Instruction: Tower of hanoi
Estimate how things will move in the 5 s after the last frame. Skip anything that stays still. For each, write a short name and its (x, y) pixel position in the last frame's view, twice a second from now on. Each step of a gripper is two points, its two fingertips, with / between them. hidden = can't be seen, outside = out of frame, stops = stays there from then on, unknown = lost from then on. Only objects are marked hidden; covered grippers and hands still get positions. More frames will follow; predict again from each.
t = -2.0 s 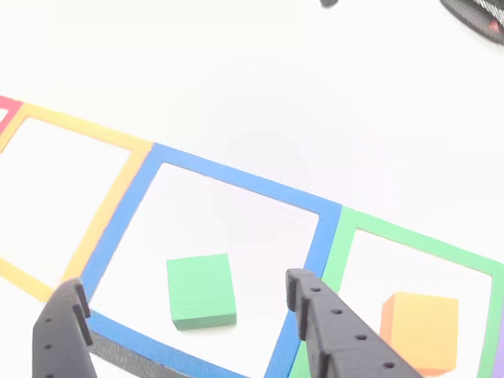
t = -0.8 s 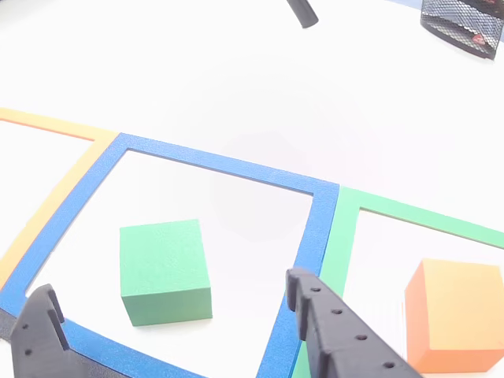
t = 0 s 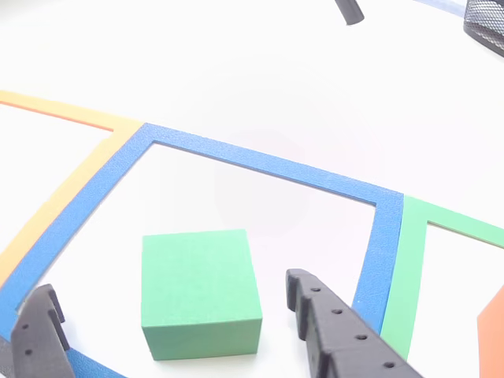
green block: (201, 295) (217, 310) (223, 310) (235, 311) stops
small red cube: hidden hidden hidden hidden hidden (438, 255) (435, 254) (431, 253) (488, 330) (502, 287) hidden
large purple block: hidden hidden hidden hidden (502, 354) (456, 290) (420, 247) (410, 247) (460, 328) (476, 297) (485, 300)
robot gripper: (46, 287)/(295, 272) (81, 280)/(295, 272) (156, 272)/(295, 272) (169, 272)/(298, 272) stops

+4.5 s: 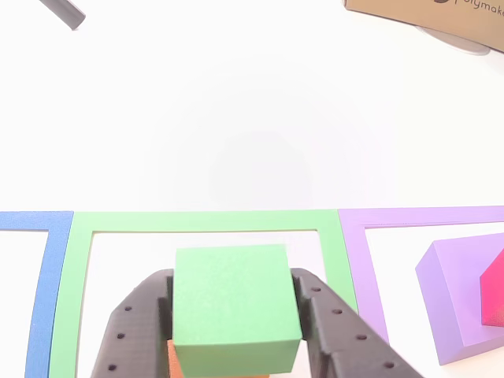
green block: (235, 311) (235, 311) (235, 311) (235, 311) (235, 311) (237, 336) (239, 376) (226, 363) (159, 289) (124, 265) (81, 265)
small red cube: (502, 287) hidden hidden hidden hidden hidden (502, 361) (465, 358) (354, 265) (294, 226) (242, 211)
large purple block: (476, 297) (485, 300) (494, 303) (500, 304) (501, 303) (496, 324) (487, 358) (436, 353) (341, 262) (284, 225) (235, 212)
robot gripper: (169, 272)/(298, 272) (169, 272)/(298, 272) (169, 272)/(298, 272) (169, 272)/(298, 272) (169, 272)/(298, 272) (161, 272)/(296, 272) (148, 272)/(295, 272) (223, 273)/(295, 272) (248, 275)/(295, 272) (216, 273)/(295, 272) (174, 273)/(295, 272)

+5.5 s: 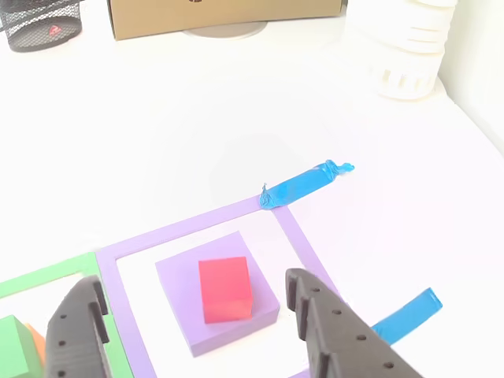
green block: (8, 356) hidden hidden hidden hidden hidden hidden hidden (198, 237) (234, 272) (247, 341)
small red cube: (225, 289) (186, 306) (195, 306) (204, 307) (214, 306) (227, 302) (239, 298) (249, 295) stops
large purple block: (217, 293) (181, 314) (190, 315) (200, 316) (212, 320) (238, 337) (264, 354) (296, 337) (345, 221) (388, 263) (448, 325)
robot gripper: (94, 278)/(295, 272) (80, 280)/(295, 272) (96, 278)/(295, 272) (112, 276)/(295, 272) (130, 274)/(295, 272) (156, 273)/(295, 272) (182, 273)/(296, 272) (202, 272)/(296, 272) stops

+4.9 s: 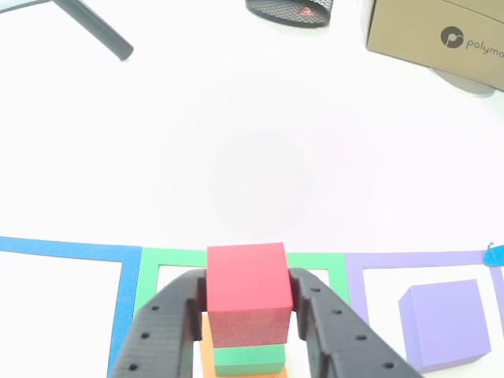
green block: (249, 341) (240, 342) (239, 332) (235, 328) (218, 338) (203, 356) (128, 260) (103, 237) (49, 314) (0, 362) hidden
small red cube: (249, 295) (249, 295) (249, 295) (240, 295) (220, 307) (202, 337) (121, 246) (97, 225) (73, 270) hidden hidden
large purple block: (445, 325) (462, 325) (475, 320) (478, 318) (457, 324) (417, 336) (292, 219) (230, 190) (207, 256) (186, 300) (164, 310)
robot gripper: (202, 272)/(296, 272) (202, 272)/(296, 272) (202, 272)/(296, 272) (183, 272)/(295, 272) (178, 273)/(295, 272) (235, 275)/(295, 272) (248, 275)/(295, 272) (248, 275)/(295, 272) (146, 275)/(295, 272) (63, 284)/(295, 272) (38, 290)/(295, 272)

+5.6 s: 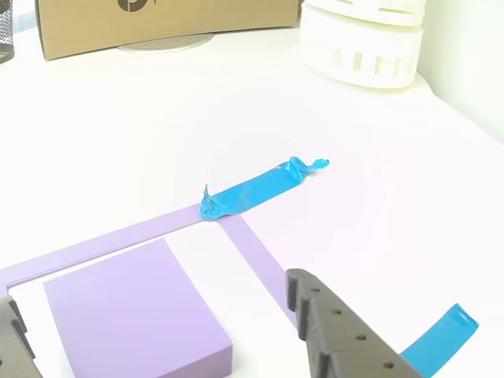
large purple block: (138, 323) (173, 308) (172, 310) (172, 309) (173, 302) (180, 300) (190, 288) (200, 286) stops
robot gripper: (8, 298)/(295, 272) (12, 297)/(295, 272) (26, 292)/(295, 272) (38, 289)/(295, 272) (49, 286)/(295, 272) (78, 281)/(295, 272) (96, 278)/(295, 272) (106, 276)/(295, 272) stops

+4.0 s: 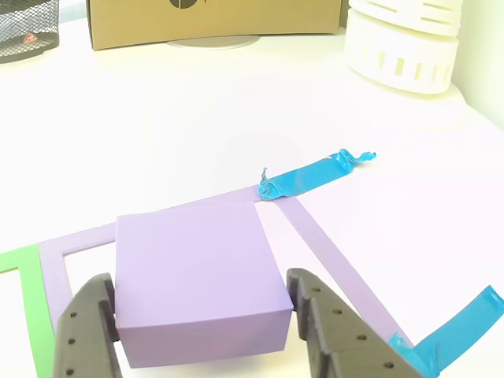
green block: hidden hidden hidden hidden hidden (366, 287) (439, 317) (502, 352) hidden hidden (495, 376)
small red cube: hidden hidden (160, 376) (223, 350) (301, 316) (380, 283) (469, 309) hidden hidden hidden hidden
large purple block: (200, 286) (200, 286) (200, 287) (200, 287) (200, 287) (200, 287) (200, 287) (200, 287) (199, 274) (199, 274) (203, 370)
robot gripper: (106, 276)/(295, 272) (106, 276)/(295, 272) (106, 276)/(295, 272) (106, 276)/(295, 272) (106, 276)/(295, 272) (106, 276)/(295, 272) (106, 276)/(295, 272) (106, 276)/(295, 272) (106, 276)/(295, 272) (106, 276)/(295, 272) (119, 275)/(295, 272)

